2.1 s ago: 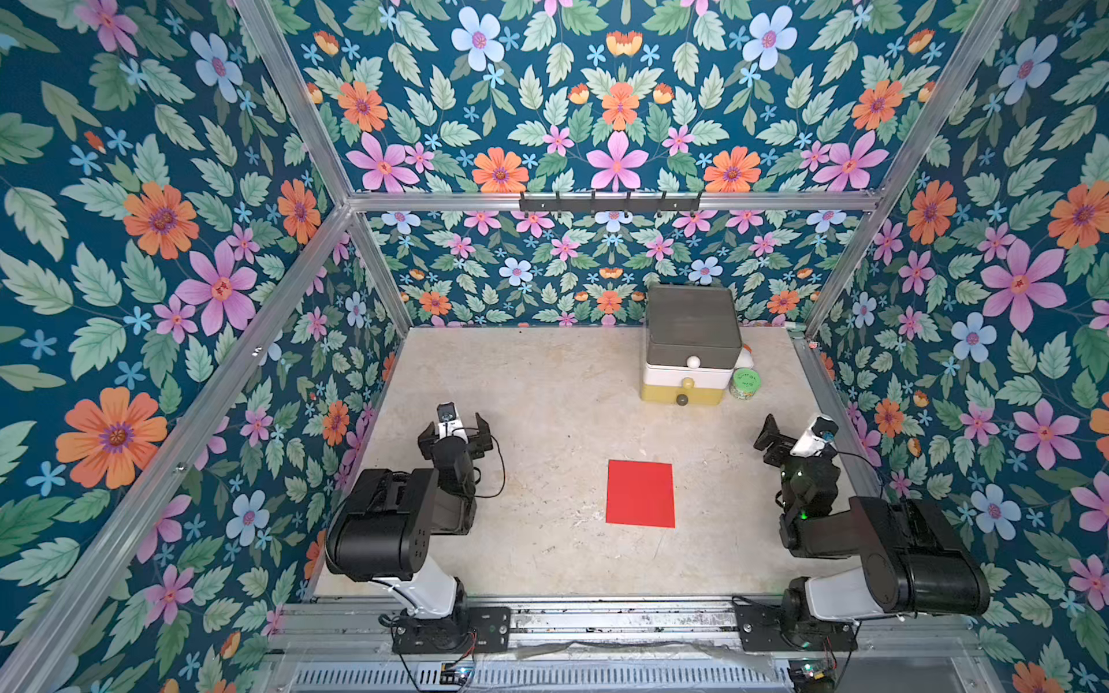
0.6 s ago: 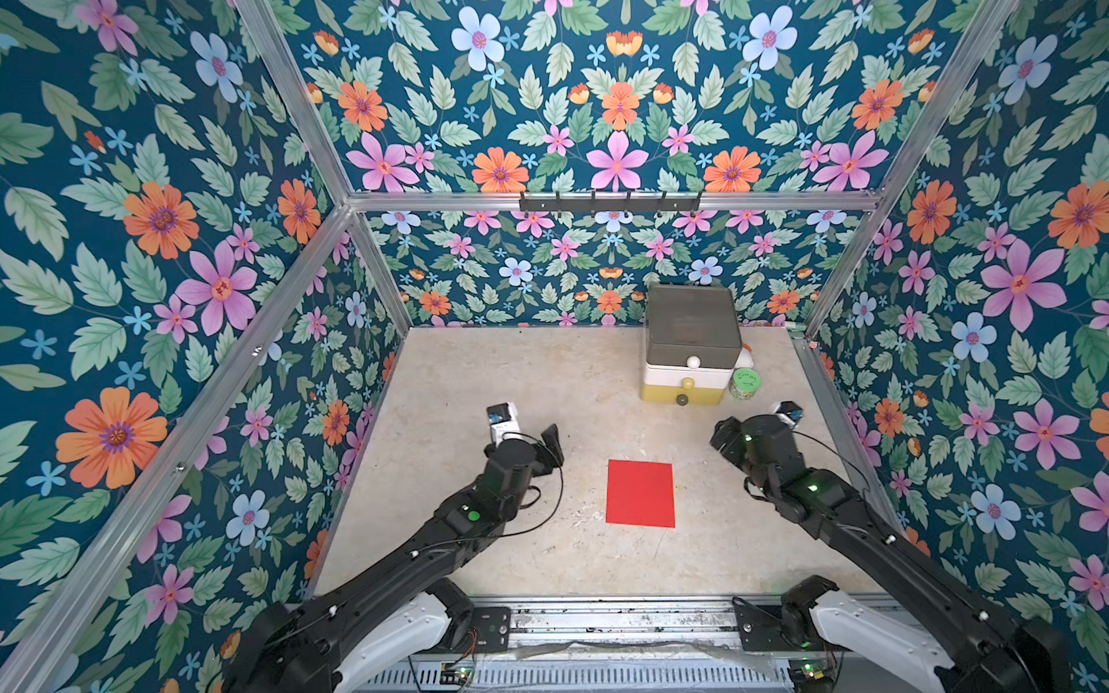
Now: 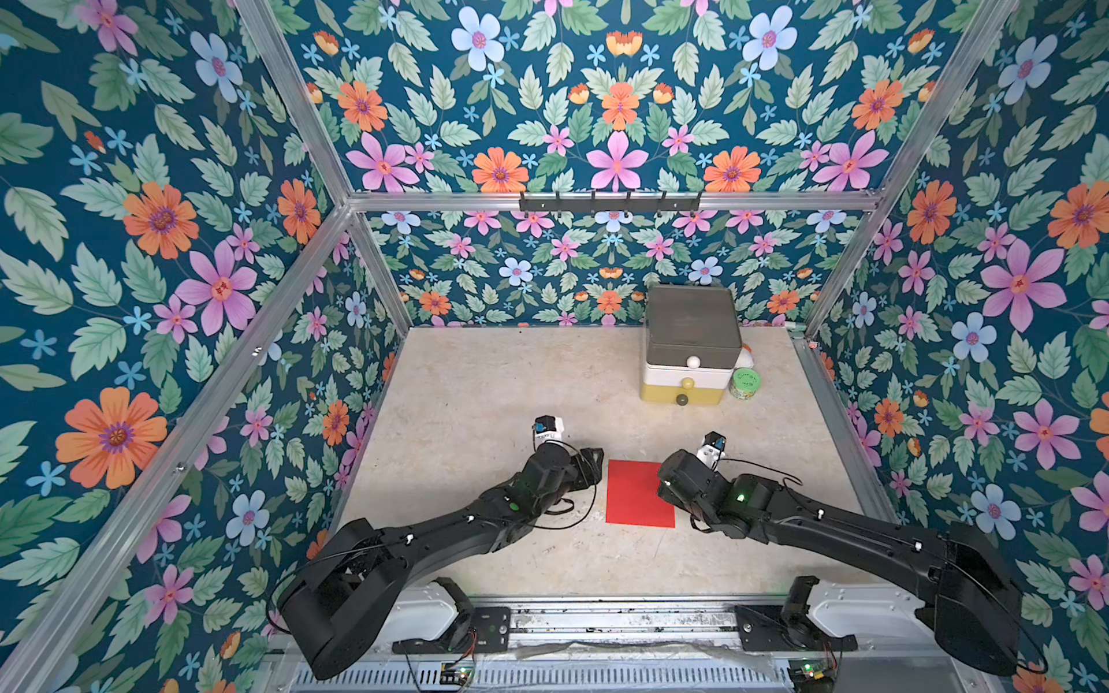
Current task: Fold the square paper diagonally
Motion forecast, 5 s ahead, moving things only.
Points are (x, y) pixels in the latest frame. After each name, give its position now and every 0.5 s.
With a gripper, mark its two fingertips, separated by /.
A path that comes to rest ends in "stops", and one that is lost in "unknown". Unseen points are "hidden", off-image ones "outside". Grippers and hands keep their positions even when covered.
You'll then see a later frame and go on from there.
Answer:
robot's left gripper: (576, 456)/(604, 450) (614, 460)/(625, 458) (618, 481)/(627, 479) stops
robot's right gripper: (662, 477)/(687, 489) (674, 491)/(689, 499) (665, 508)/(685, 521) (654, 497)/(674, 512) (643, 489)/(663, 504) (642, 467)/(662, 481) (644, 469)/(663, 480) (658, 485)/(674, 497) (669, 492)/(678, 499) stops

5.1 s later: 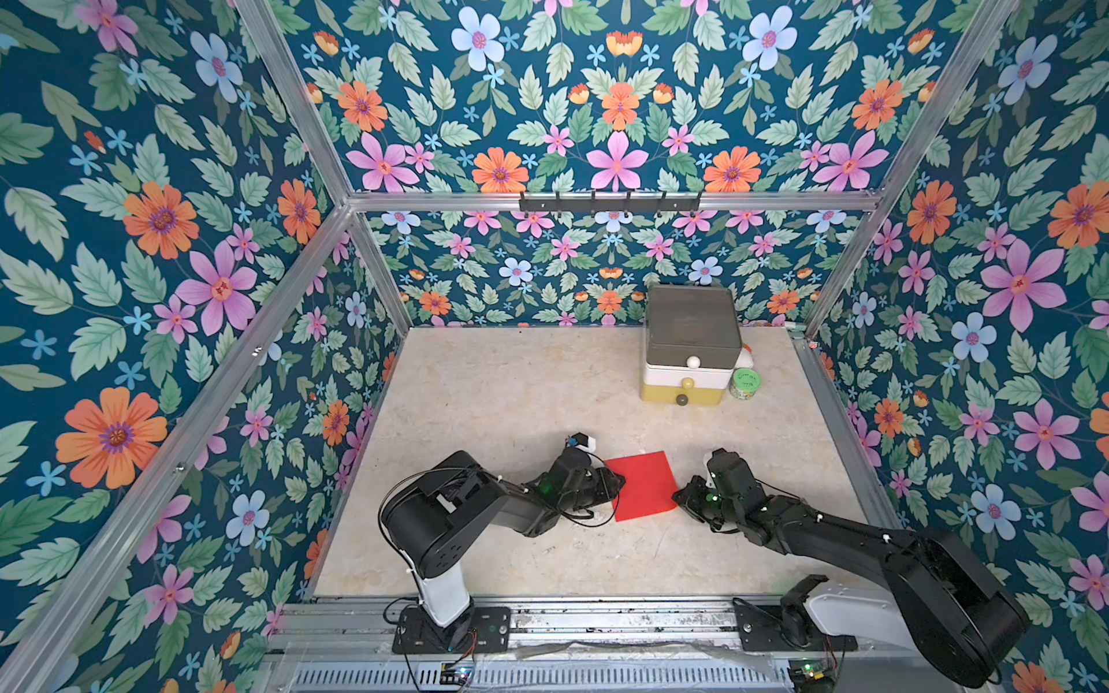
red square paper: (641, 485) (632, 474) (621, 462) (608, 455) (606, 451) (609, 446) (624, 475) (641, 492) stops
robot's left gripper: (615, 484)/(623, 481) (592, 481)/(607, 475) (570, 492)/(585, 481) (570, 485)/(582, 473) (583, 489)/(591, 477) (587, 460)/(591, 446) (592, 458)/(601, 448) (610, 473)/(616, 469) (612, 478)/(617, 475) stops
robot's right gripper: (672, 496)/(673, 497) (666, 491)/(666, 491) (636, 451)/(637, 451) (611, 432)/(611, 432) (612, 441)/(613, 442) (612, 435)/(612, 435) (661, 490)/(661, 491) (669, 495)/(670, 495) (668, 492)/(669, 493) (646, 480)/(662, 490) (661, 489)/(677, 504)

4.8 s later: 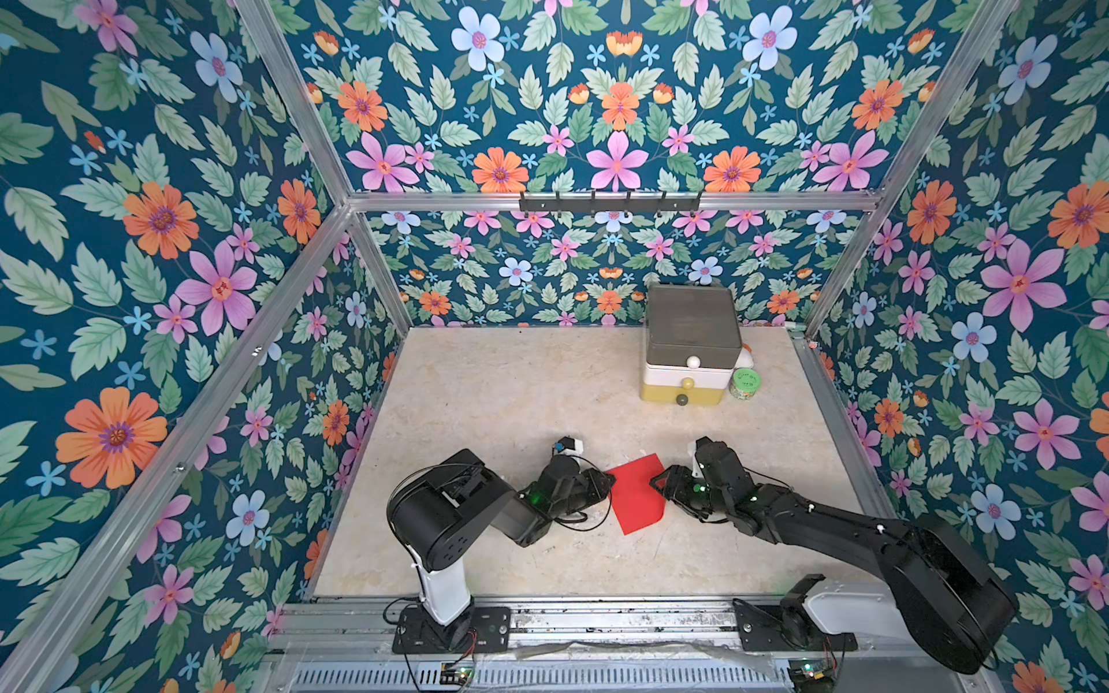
robot's right gripper: (650, 482)/(666, 493) (661, 484)/(676, 500) (648, 472)/(660, 486) (641, 470)/(652, 484) (633, 476)/(645, 489) (632, 483)/(640, 491) (652, 481)/(664, 494) (662, 499)/(666, 504) (653, 493)/(662, 506) (636, 471)/(645, 484) (622, 473)/(635, 484)

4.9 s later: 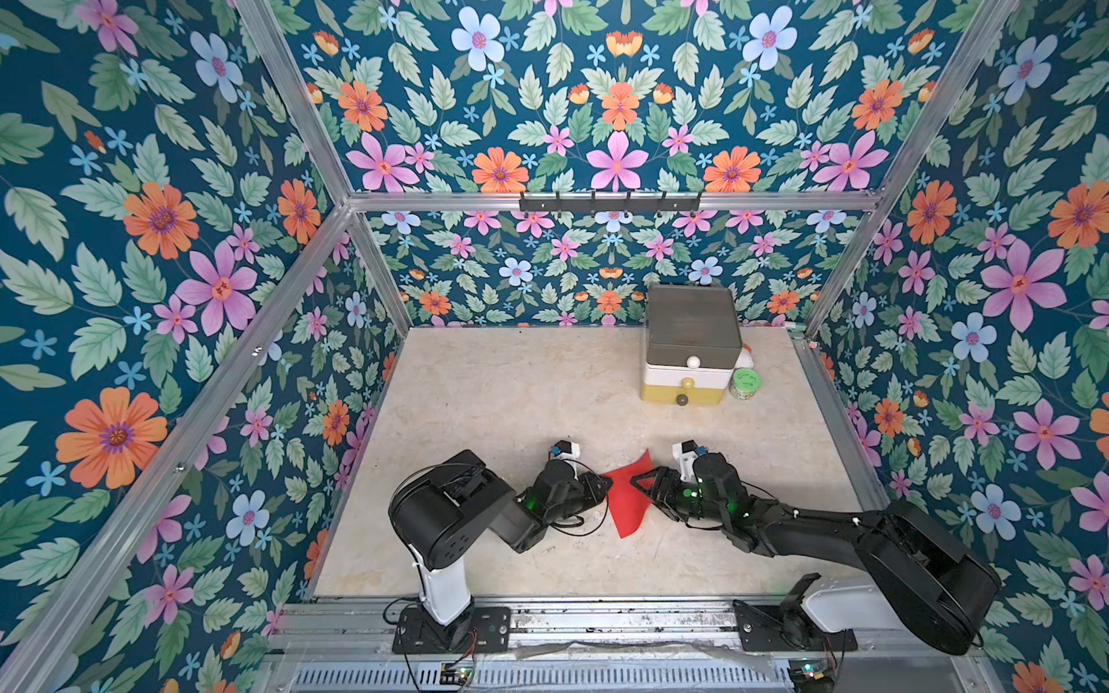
robot's right gripper: (630, 479)/(643, 492) (629, 478)/(641, 487) (636, 478)/(651, 489) (656, 486)/(663, 490) (655, 482)/(656, 482) (624, 478)/(625, 478) (618, 480)/(619, 480) (615, 480)/(615, 480) (608, 481)/(624, 484) (604, 476)/(625, 484) (599, 471)/(619, 480)

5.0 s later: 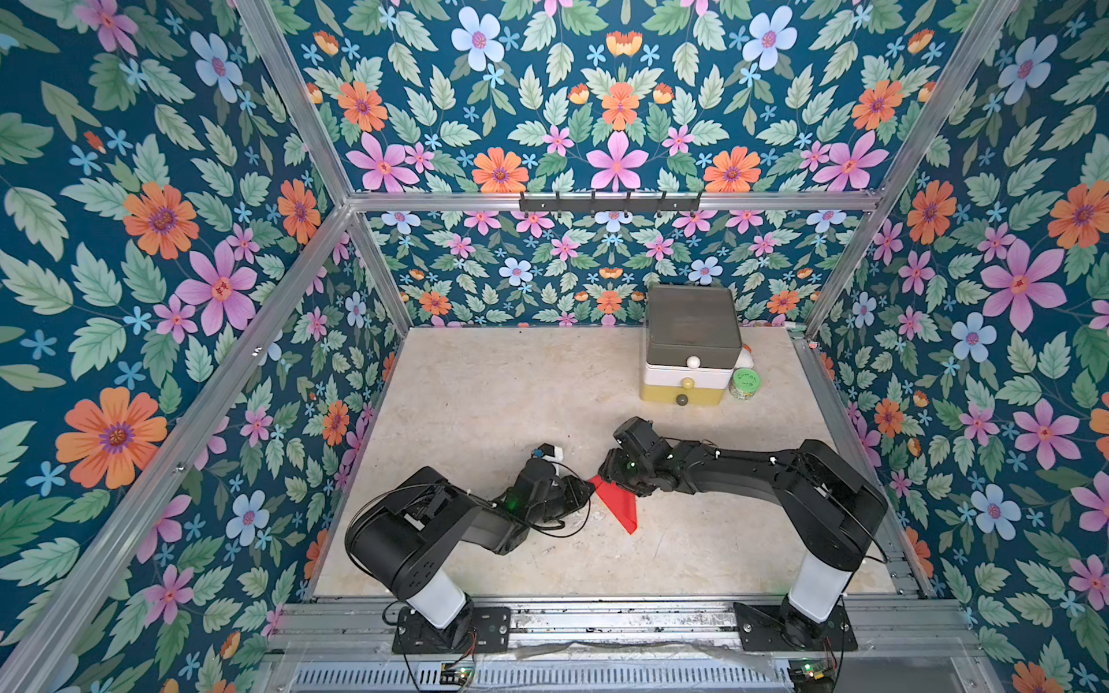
robot's left gripper: (590, 489)/(595, 486) (600, 488)/(605, 485) (596, 484)/(601, 482) (592, 480)/(598, 478) (601, 460)/(606, 457) (597, 469)/(601, 467) (592, 477)/(595, 475) (595, 469)/(603, 467) (599, 489)/(604, 488) stops

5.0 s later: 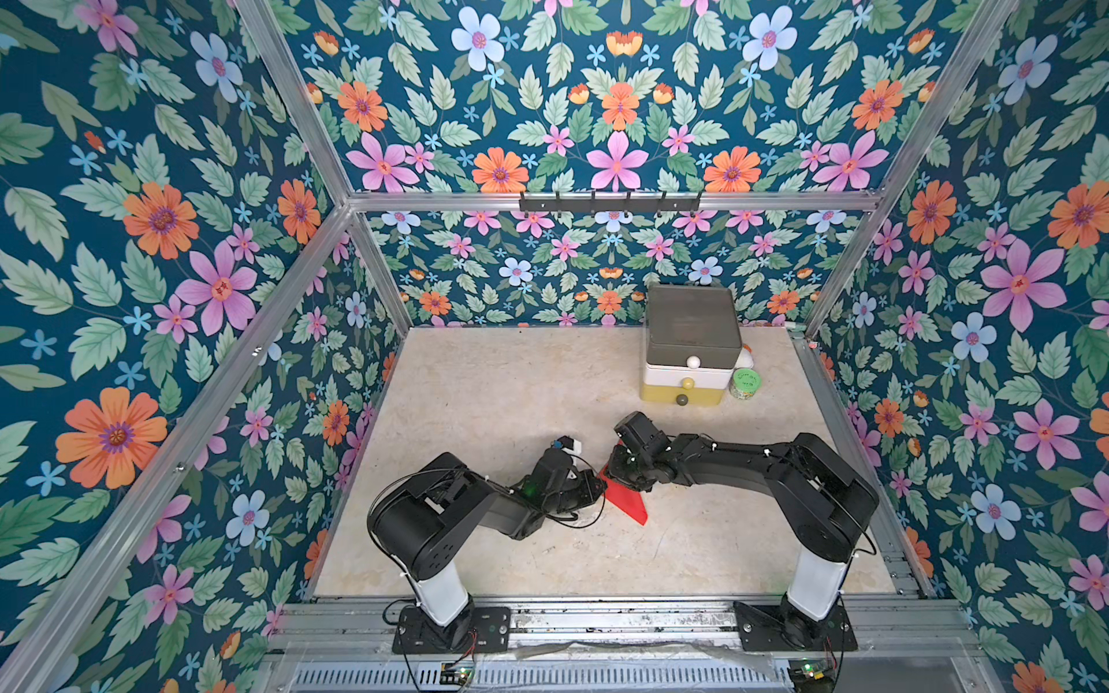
robot's left gripper: (605, 484)/(606, 484) (604, 485)/(605, 485) (604, 485)/(605, 485) (605, 484)/(605, 484) (606, 470)/(614, 467) (588, 474)/(595, 471) (583, 474)/(592, 469) stops
robot's right gripper: (605, 471)/(615, 476) (617, 467)/(639, 476) (619, 487)/(638, 495) (622, 491)/(635, 497) (620, 489)/(632, 495) (618, 487)/(630, 493) (610, 485)/(622, 490) stops

